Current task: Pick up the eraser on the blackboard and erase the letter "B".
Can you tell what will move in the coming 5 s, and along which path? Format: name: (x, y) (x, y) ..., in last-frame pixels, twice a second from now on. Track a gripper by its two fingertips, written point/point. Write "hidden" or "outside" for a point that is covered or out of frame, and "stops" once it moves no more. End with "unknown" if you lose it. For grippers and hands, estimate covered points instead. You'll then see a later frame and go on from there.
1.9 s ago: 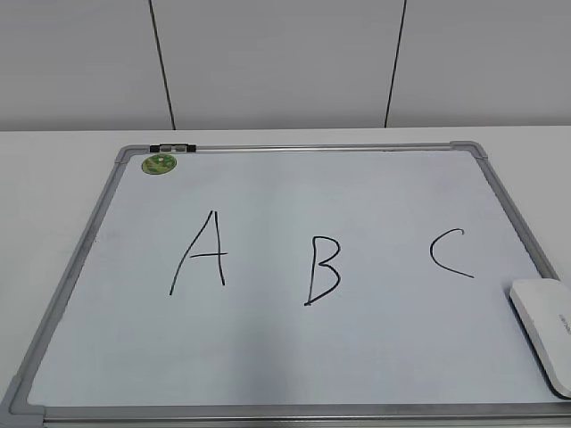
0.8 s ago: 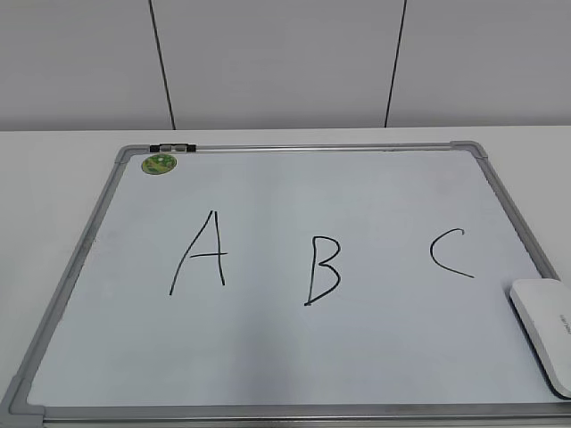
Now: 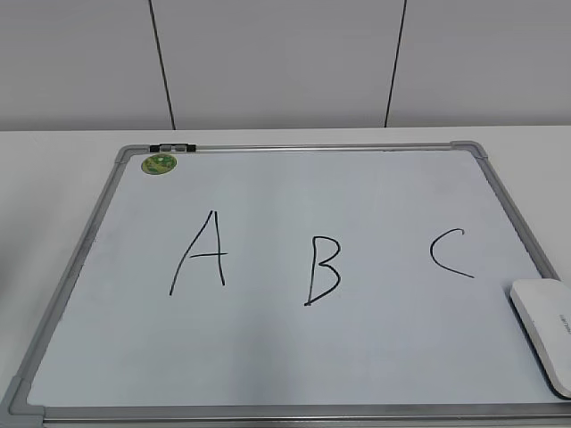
robot's left gripper: outside outside/(30, 175) (21, 216)/(66, 212) (54, 208)/(91, 203) (71, 218)/(99, 215) (78, 227)/(99, 225) (85, 232)/(96, 230) (91, 231)/(93, 231) stops

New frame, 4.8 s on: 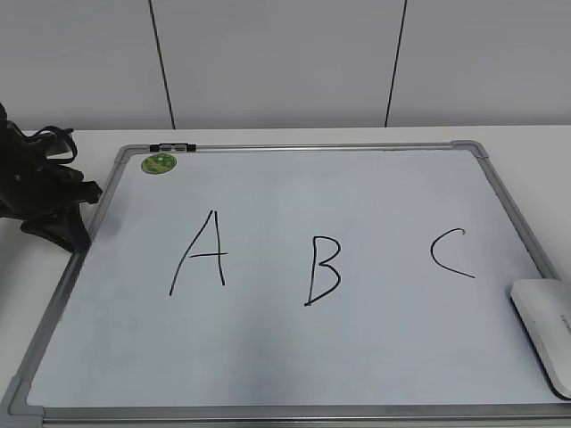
white eraser: (555, 335) (555, 335) (555, 335) (555, 335) (556, 324) (517, 274) (425, 236) (369, 235) (361, 238) (341, 247) (324, 255)
robot's right gripper: outside (569, 319)/outside (543, 334)/outside (535, 341)/outside (537, 339)/outside (522, 278)/(569, 275) (385, 230)/(424, 215) (347, 244)/(380, 228) (337, 243)/(368, 227) (329, 247)/(360, 231) (283, 272)/(314, 250)

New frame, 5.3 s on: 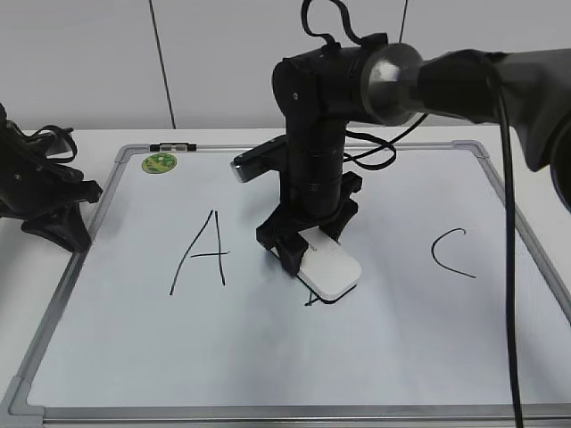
white eraser: (315, 259) (342, 244) (365, 233) (348, 241) (318, 259) (327, 266) (337, 272) (344, 277) (344, 283) (328, 292) (321, 296)
robot's right gripper: (295, 267)/(325, 244) (321, 252)/(352, 232) (348, 238)/(380, 221) (325, 247)/(356, 228) (292, 264)/(326, 244) (290, 256)/(325, 237) (320, 281)/(357, 259) (313, 279)/(348, 258) (322, 287)/(355, 263) (295, 308)/(327, 280) (291, 311)/(322, 279)

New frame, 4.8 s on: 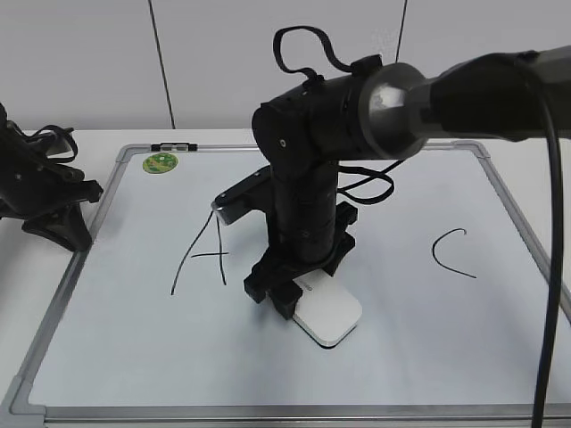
white eraser: (315, 301) (331, 286) (381, 245) (431, 203) (519, 208) (522, 213) (513, 220) (504, 229) stops
robot's left gripper: (93, 231)/(96, 231) (93, 231)/(96, 231) (93, 231)/(96, 231) (93, 231)/(96, 231) (93, 231)/(96, 231) (93, 231)/(96, 231) (93, 231)/(96, 231) (93, 231)/(96, 231) (93, 231)/(96, 230) (87, 221)/(104, 219) (73, 141)/(103, 136)
robot's right gripper: (286, 315)/(317, 284) (306, 297)/(337, 269) (332, 263)/(364, 238) (392, 205)/(430, 188) (493, 208)/(536, 205) (499, 205)/(542, 204) (488, 224)/(529, 222) (482, 228)/(522, 227) (479, 227)/(526, 225) (486, 174)/(532, 172) (498, 106)/(546, 104)

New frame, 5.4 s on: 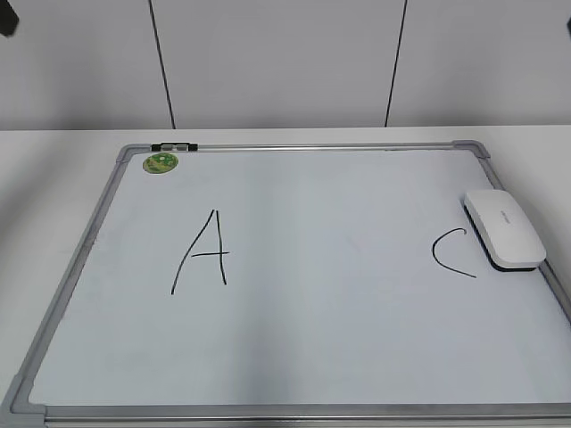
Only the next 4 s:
robot's left gripper: outside/(29, 1) outside outside stops

